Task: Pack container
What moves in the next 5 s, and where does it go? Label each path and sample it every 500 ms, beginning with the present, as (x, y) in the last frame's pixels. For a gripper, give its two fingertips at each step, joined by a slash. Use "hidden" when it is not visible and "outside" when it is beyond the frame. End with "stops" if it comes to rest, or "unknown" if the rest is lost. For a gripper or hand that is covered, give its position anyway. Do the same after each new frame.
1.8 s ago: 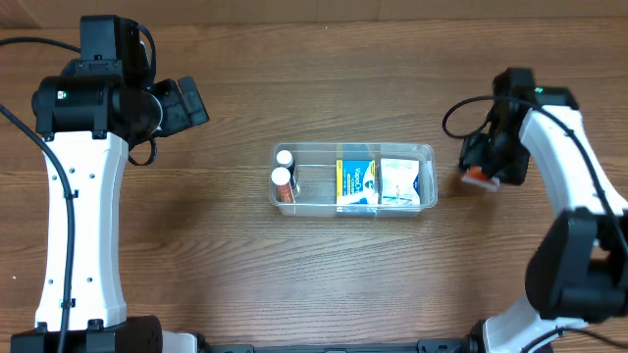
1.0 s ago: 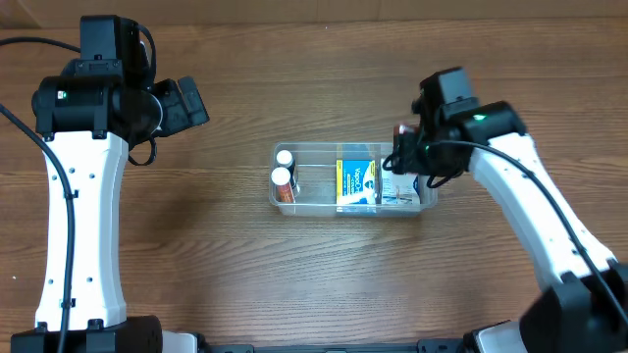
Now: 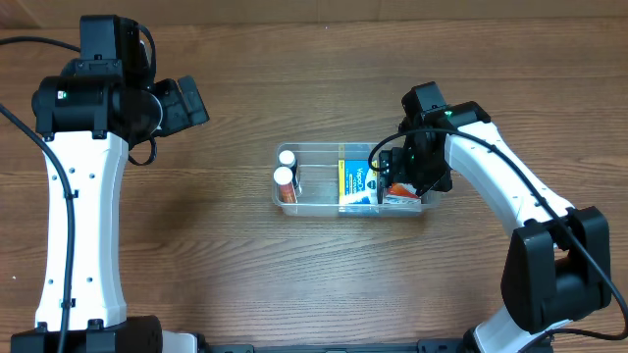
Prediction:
robot's left gripper: (146, 130)/(199, 108) (146, 130)/(199, 108) (146, 130)/(200, 108) (146, 128)/(200, 107) (146, 129)/(200, 107) (147, 129)/(200, 107) (147, 133)/(200, 111) (146, 138)/(201, 121) (169, 174)/(226, 168) (151, 225)/(208, 214) (151, 227)/(209, 215)
robot's right gripper: (383, 185)/(422, 186) (392, 172)/(417, 173) (403, 169)/(404, 169) (390, 185)/(390, 185) (401, 186)/(401, 186) (414, 184)/(414, 184) (414, 87)/(465, 93) (481, 86)/(531, 106) (476, 169)/(524, 189) (469, 194)/(518, 214) (465, 195)/(513, 215)

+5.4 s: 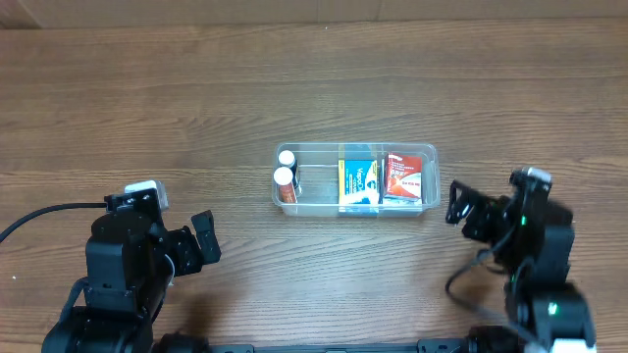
robot's left gripper: (152, 227)/(209, 215) (152, 227)/(209, 215) (152, 227)/(209, 215) (151, 227)/(209, 215) (152, 227)/(209, 215) (152, 227)/(209, 215) (149, 230)/(207, 219) (147, 237)/(203, 229) (150, 207)/(205, 204) (158, 209)/(212, 208) (158, 209)/(212, 208)
robot's right gripper: (454, 186)/(499, 199) (446, 202)/(492, 201) (452, 199)/(503, 197) (444, 203)/(497, 194) stops

